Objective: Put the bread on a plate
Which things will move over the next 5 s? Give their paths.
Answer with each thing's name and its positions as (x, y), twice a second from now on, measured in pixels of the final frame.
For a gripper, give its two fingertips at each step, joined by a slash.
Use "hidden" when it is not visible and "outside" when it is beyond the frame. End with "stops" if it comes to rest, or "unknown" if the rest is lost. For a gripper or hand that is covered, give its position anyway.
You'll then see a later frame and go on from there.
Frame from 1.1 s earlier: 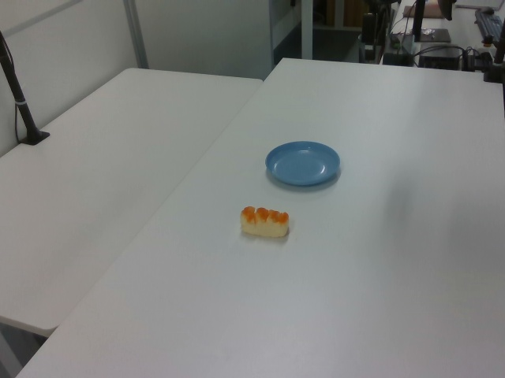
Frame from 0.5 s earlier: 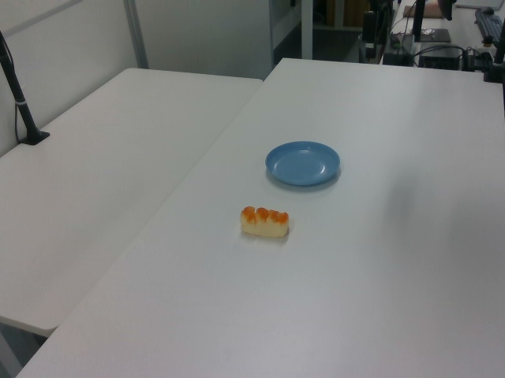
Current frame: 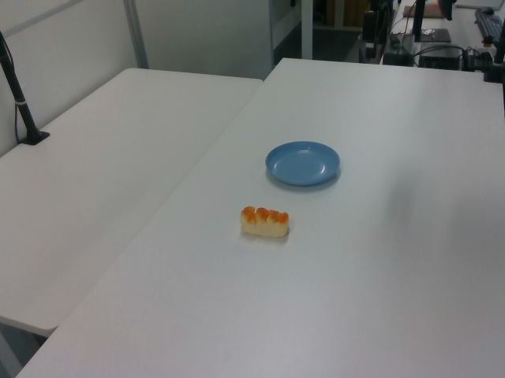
bread roll with orange top: (264, 222) (264, 222) (264, 222) (264, 222) (264, 222) (264, 222) (264, 222) (264, 224) (261, 224) (263, 194) (279, 162)
gripper: (382, 44)/(371, 57) (372, 50)/(362, 62) (344, 90)/(337, 105) (318, 139)/(310, 157) (304, 185)/(295, 207) (292, 191)/(280, 213) (275, 207)/(262, 228) (269, 216)/(256, 238) (265, 225)/(259, 235) (266, 200)/(262, 207) (282, 154)/(279, 161)

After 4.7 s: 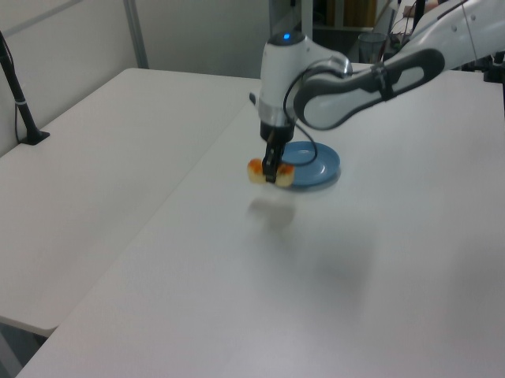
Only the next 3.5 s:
bread roll with orange top: (271, 172) (287, 152) (292, 150) (295, 158) stops
gripper: (274, 175)/(271, 183) (290, 152)/(287, 160) (296, 151)/(293, 159) (300, 154)/(295, 167) (302, 146)/(293, 166) (312, 111)/(300, 129) (345, 72)/(334, 86) (362, 66)/(352, 79)

